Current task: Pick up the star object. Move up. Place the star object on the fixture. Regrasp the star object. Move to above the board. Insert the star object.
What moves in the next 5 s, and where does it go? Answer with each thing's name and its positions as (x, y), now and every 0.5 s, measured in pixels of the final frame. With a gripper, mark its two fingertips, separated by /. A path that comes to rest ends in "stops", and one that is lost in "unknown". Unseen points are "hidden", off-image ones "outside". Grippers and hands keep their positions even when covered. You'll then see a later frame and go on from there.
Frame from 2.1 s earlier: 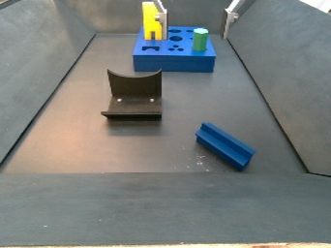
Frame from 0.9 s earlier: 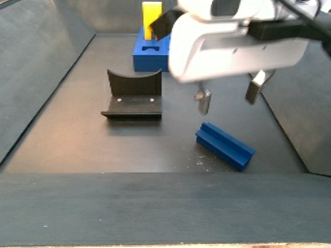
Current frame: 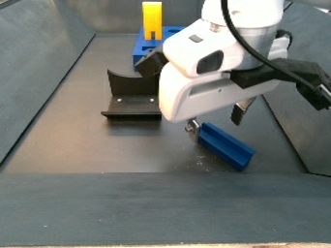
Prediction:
blue star-shaped peg: (225, 146) (225, 146) (226, 145) (227, 145) (231, 147) (232, 137) (236, 126) (240, 115) (246, 103) (252, 89) (253, 70)
gripper: (197, 139)/(232, 125) (199, 149)/(232, 132) (205, 148)/(224, 138) (210, 147)/(224, 140) (211, 148)/(225, 140) (213, 137)/(227, 130) (214, 126)/(229, 119) (216, 115)/(232, 109) (219, 104)/(236, 97) (223, 91)/(240, 85) (228, 71)/(247, 66)

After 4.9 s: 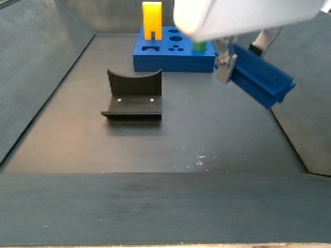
blue star-shaped peg: (258, 74) (234, 54) (192, 52) (165, 51) (141, 37) (138, 32) (134, 28) (132, 35) (132, 59) (132, 83) (132, 88)
gripper: (227, 75)/(245, 69) (204, 59)/(224, 56) (174, 54)/(194, 54) (153, 54)/(171, 54) (128, 34)/(148, 36) (123, 24)/(143, 25) (123, 22)/(143, 23) (126, 39)/(145, 40) (126, 69)/(143, 68) (126, 82)/(142, 82) (113, 73)/(151, 74)

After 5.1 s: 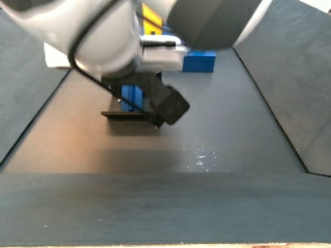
gripper: (112, 69)/(150, 69) (107, 42)/(149, 43) (107, 8)/(150, 6) (108, 8)/(151, 5) (108, 11)/(151, 5) (108, 12)/(152, 6) (108, 10)/(153, 6) (108, 7)/(154, 4) (111, 20)/(156, 15) (117, 56)/(157, 51) (118, 78)/(156, 75)

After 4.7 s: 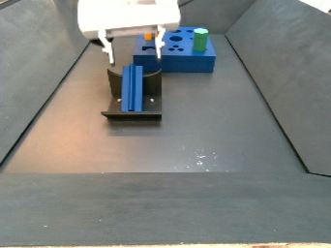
blue star-shaped peg: (132, 88) (132, 88) (135, 87) (134, 74) (133, 43) hidden hidden hidden hidden hidden hidden
gripper: (117, 66)/(157, 61) (118, 84)/(155, 81) (117, 84)/(154, 81) (126, 69)/(144, 69) (125, 36)/(144, 36) outside outside outside outside outside outside

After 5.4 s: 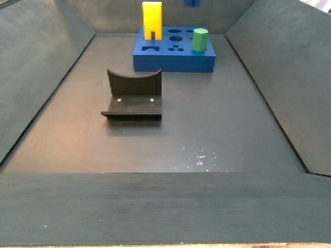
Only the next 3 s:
blue star-shaped peg: (192, 0) (193, 8) (193, 16) (194, 22) (196, 22) (197, 24) (195, 29)
gripper: outside (185, 3)/(197, 4) (186, 12)/(198, 13) (189, 15)/(200, 16) (191, 15)/(202, 16) (192, 16)/(203, 17) (191, 20)/(202, 21)

